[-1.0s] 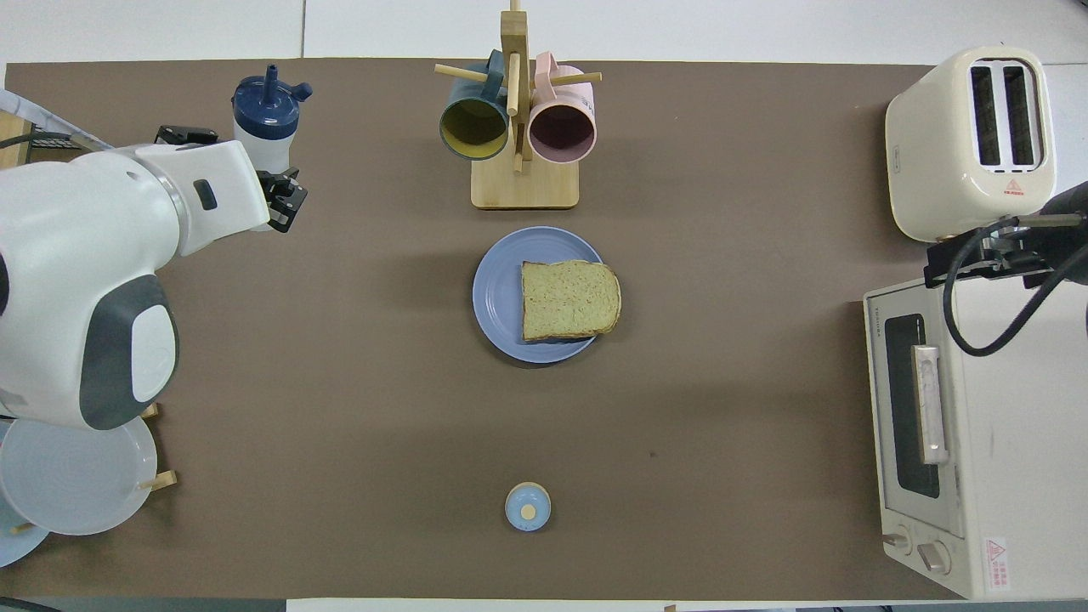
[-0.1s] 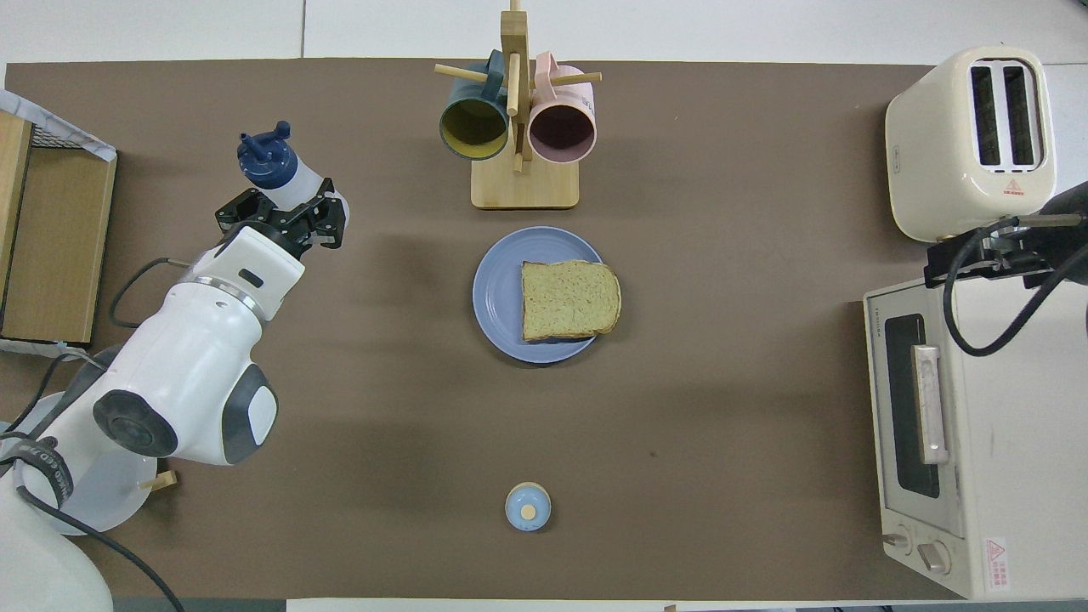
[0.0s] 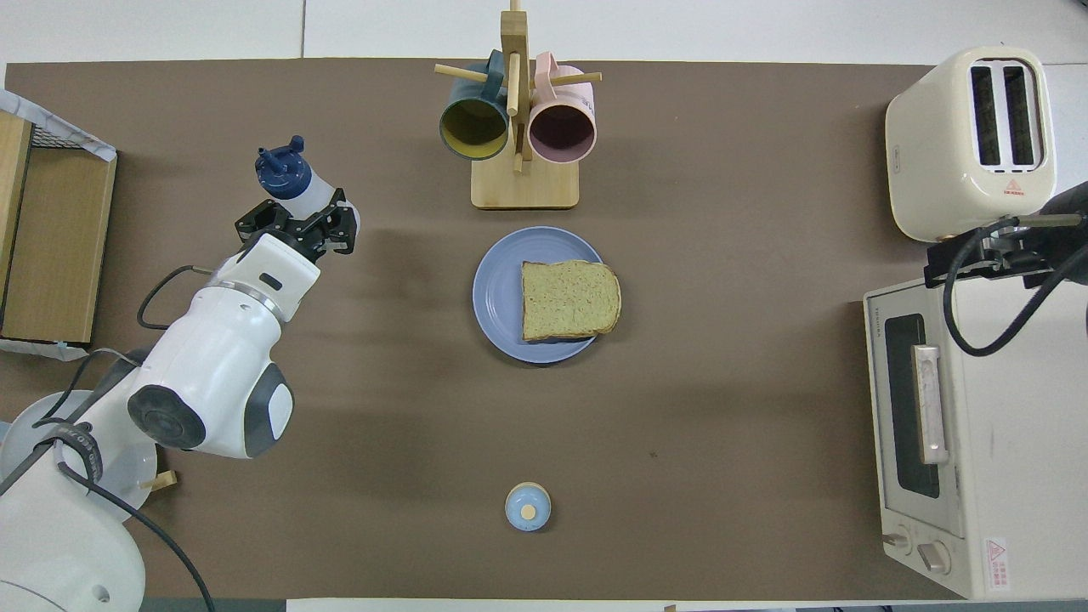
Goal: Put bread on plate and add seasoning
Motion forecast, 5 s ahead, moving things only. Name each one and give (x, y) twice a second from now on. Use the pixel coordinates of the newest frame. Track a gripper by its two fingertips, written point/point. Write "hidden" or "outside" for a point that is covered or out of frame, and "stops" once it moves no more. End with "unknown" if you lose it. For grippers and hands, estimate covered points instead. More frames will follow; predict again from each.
seasoning bottle with blue cap: (308, 192) (336, 204) (342, 206) (339, 207) (337, 211) (338, 223) stops
robot's left gripper: (339, 192)/(309, 189) (371, 211)/(344, 208) (370, 209)/(342, 206) (371, 210)/(326, 206) (376, 215)/(318, 209) (375, 226)/(316, 221) (365, 247)/(305, 241) (353, 276)/(290, 269) (360, 293)/(295, 283) (410, 308)/(342, 295) (411, 289)/(334, 275)

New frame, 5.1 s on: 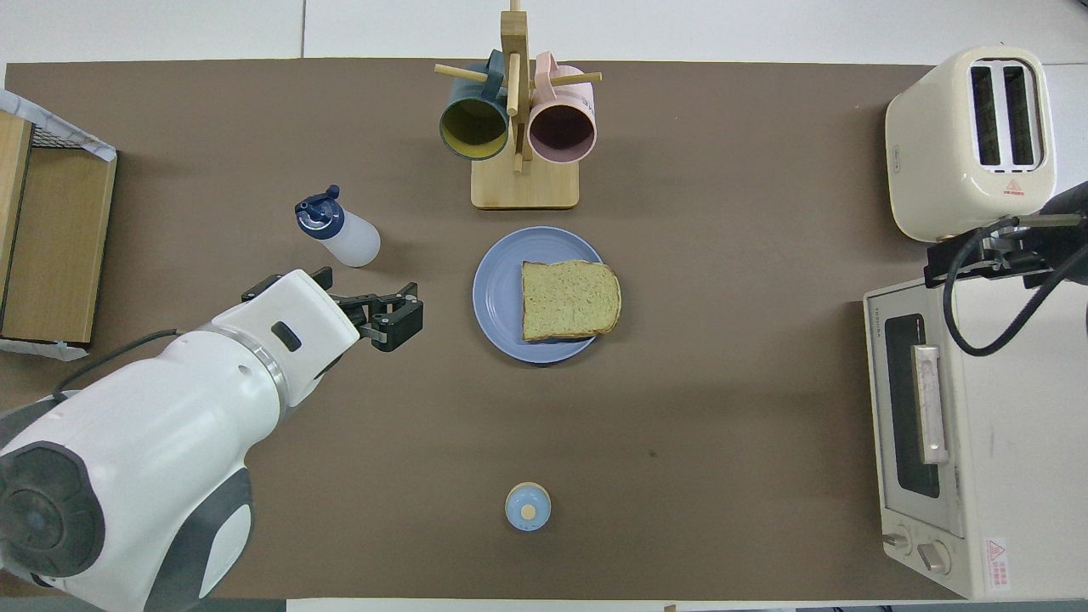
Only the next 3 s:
robot's left gripper: (402, 286)/(321, 273) (249, 291)/(157, 279) (124, 320)/(29, 314) (94, 328)/outside (112, 284)/(16, 280) (138, 290)/(49, 287) (106, 289)/(9, 285)

